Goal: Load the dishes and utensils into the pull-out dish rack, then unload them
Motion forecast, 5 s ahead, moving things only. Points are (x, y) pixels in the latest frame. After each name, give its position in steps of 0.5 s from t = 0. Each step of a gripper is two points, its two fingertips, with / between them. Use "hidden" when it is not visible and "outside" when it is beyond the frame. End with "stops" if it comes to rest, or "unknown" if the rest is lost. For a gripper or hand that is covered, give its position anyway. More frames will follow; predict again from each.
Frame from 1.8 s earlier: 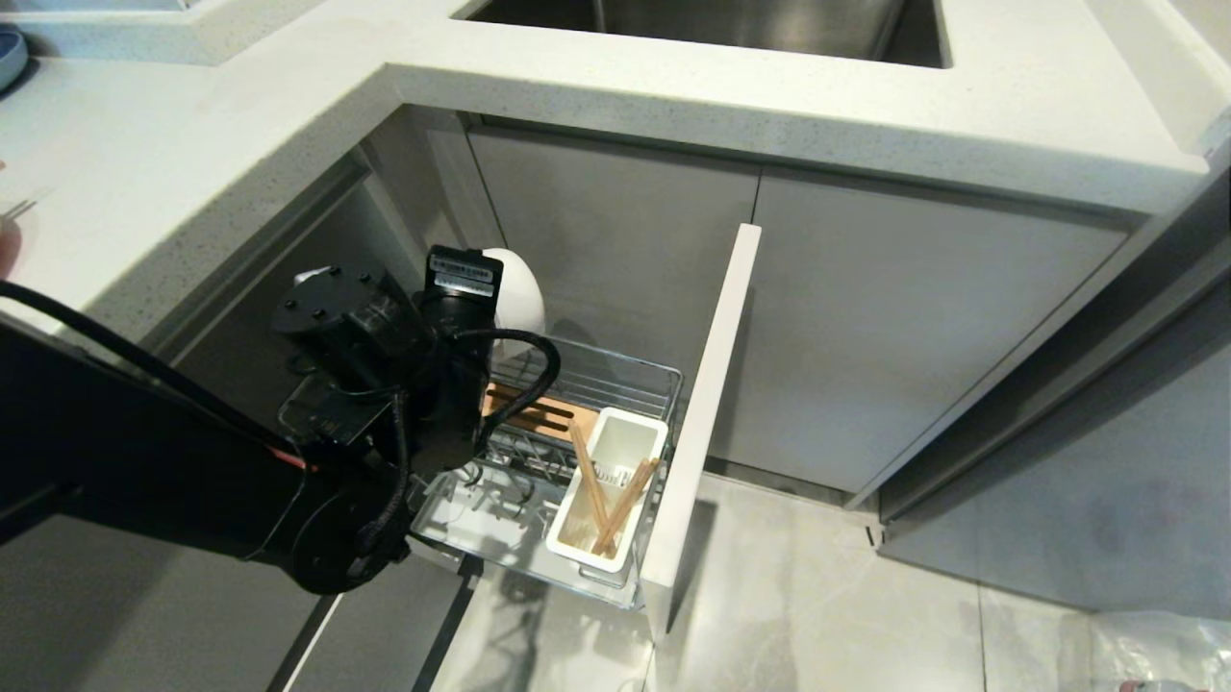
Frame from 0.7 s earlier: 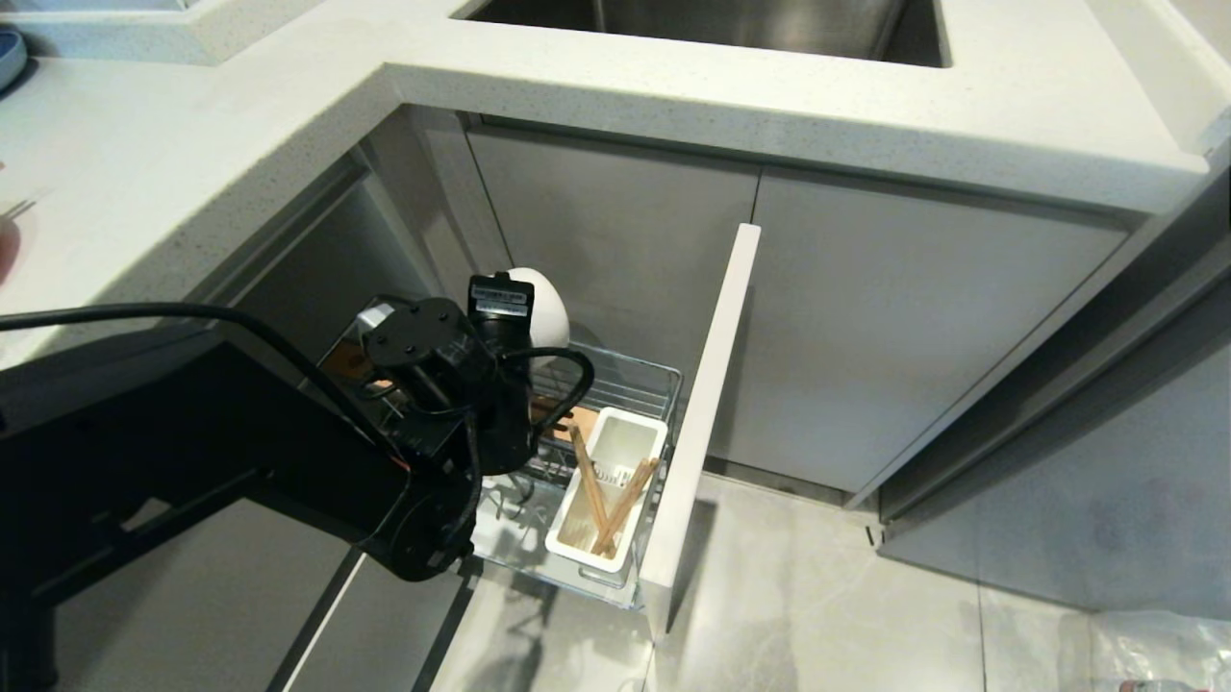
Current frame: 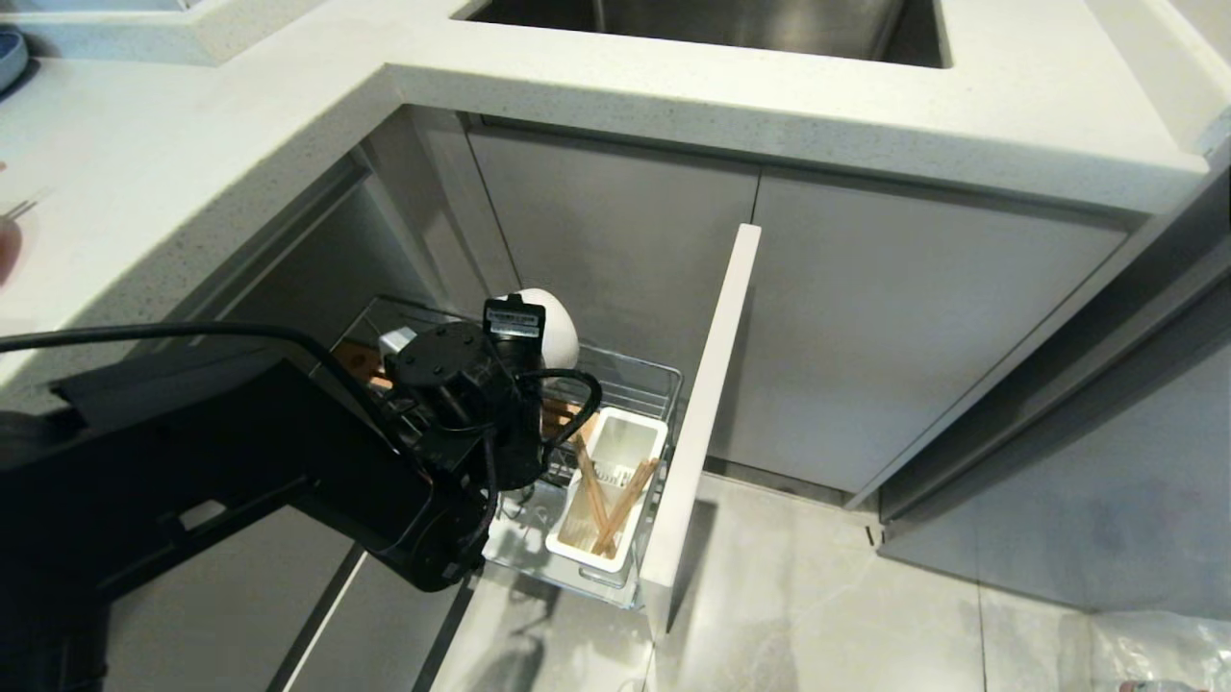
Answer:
robot's left gripper: (516, 301)/(516, 300) (521, 314)/(521, 312) (523, 321)/(524, 316) (519, 345)/(529, 298) (495, 355)/(512, 286) (482, 322)/(499, 280) (512, 261)/(513, 260) (480, 188)/(482, 187) (335, 117)/(337, 118) outside outside

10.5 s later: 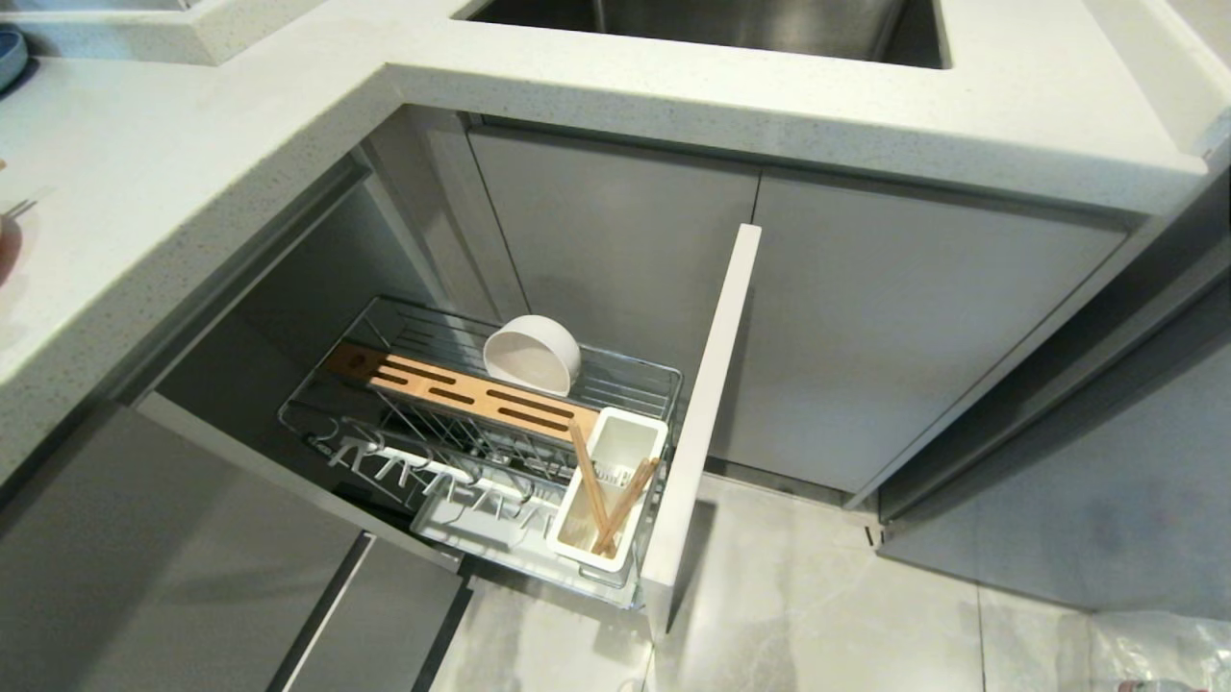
wooden chopstick: hidden hidden hidden hidden hidden (52, 129) (120, 267) (189, 400) (279, 468) (364, 519) (429, 540)
robot's left gripper: outside outside outside outside outside outside/(2, 284) (120, 347)/(124, 350) (206, 433)/(210, 437) (335, 484)/(339, 489) (420, 516)/(424, 521) (461, 538)/(466, 542)

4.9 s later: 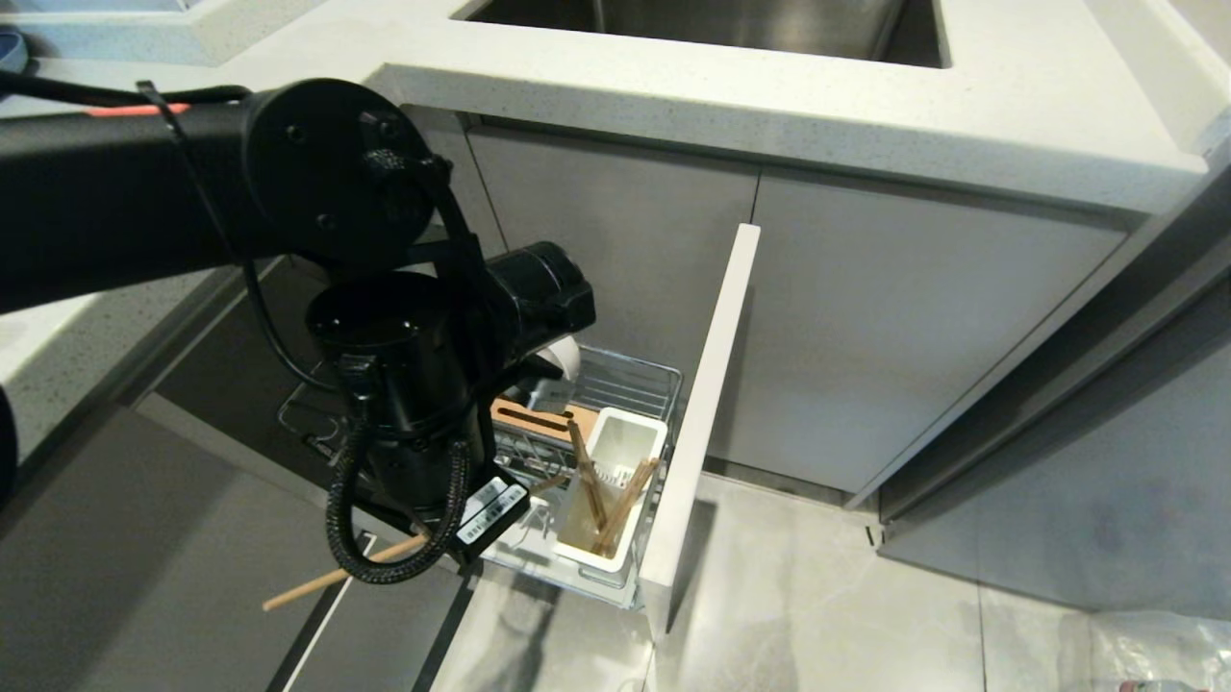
wooden chopstick: (421, 540) (479, 540) (496, 555) (496, 559) (470, 574) (479, 587) (510, 584) (517, 575) (523, 571) (541, 558) (571, 534)
wooden chopstick: (592, 488) (598, 488) (615, 487) stops
robot's left gripper: (456, 538)/(461, 542) (500, 535)/(504, 538) (512, 548)/(516, 552) (506, 553)/(510, 557) (480, 564)/(485, 568) (493, 588)/(498, 592) (516, 586)/(521, 590) (519, 574)/(524, 578) (528, 568)/(532, 571) (529, 566)/(538, 573) (503, 545)/(562, 585)

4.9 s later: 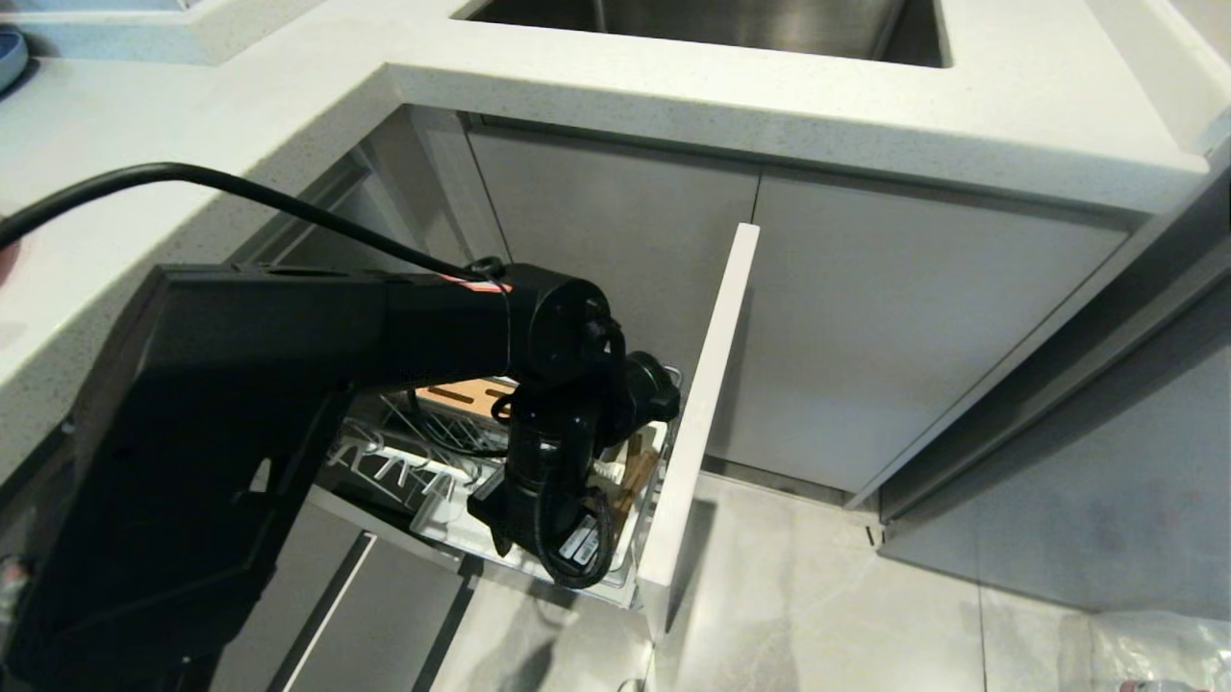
robot's left gripper: (508, 551)/(558, 584) (485, 501)/(568, 541) (445, 463)/(532, 498) (415, 430)/(418, 431) (239, 230)/(243, 229) outside outside outside outside outside outside

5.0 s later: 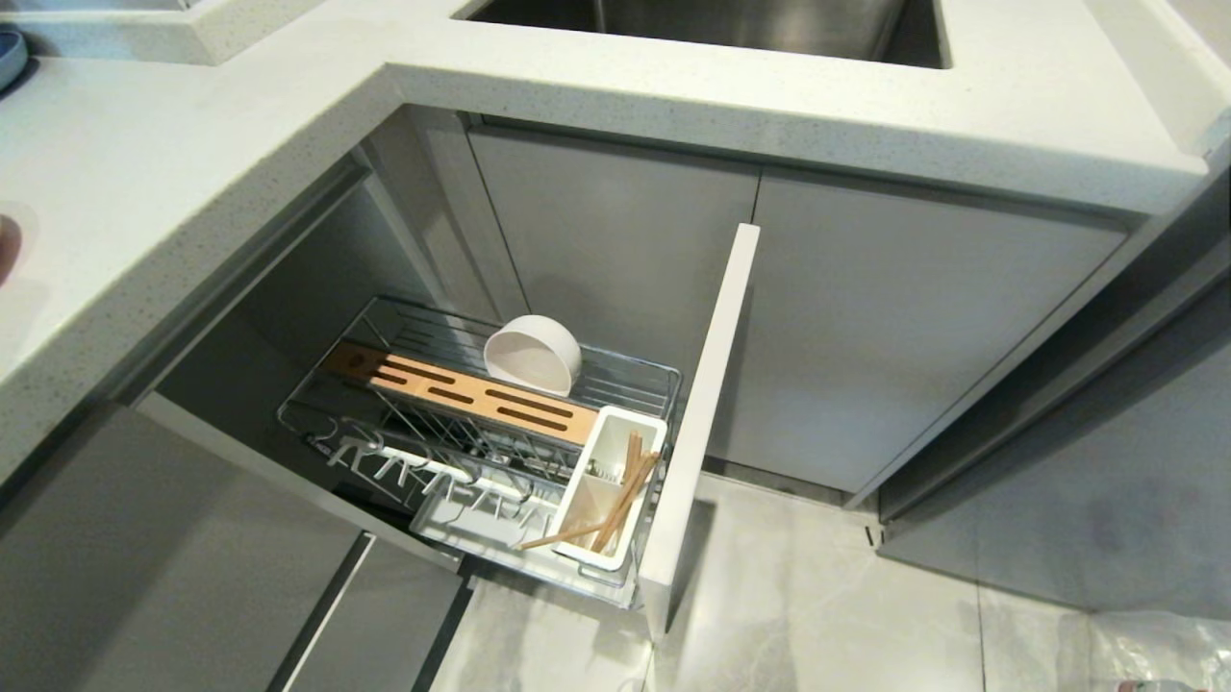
wooden chopstick: hidden hidden hidden hidden hidden (31, 141) (112, 199) (194, 339) (295, 463) (408, 523) (519, 552)
robot's left gripper: outside outside outside outside outside outside (27, 300)/(27, 298) (204, 347)/(204, 344) (353, 457)/(356, 456) (462, 525)/(466, 523) (532, 549)/(536, 548)

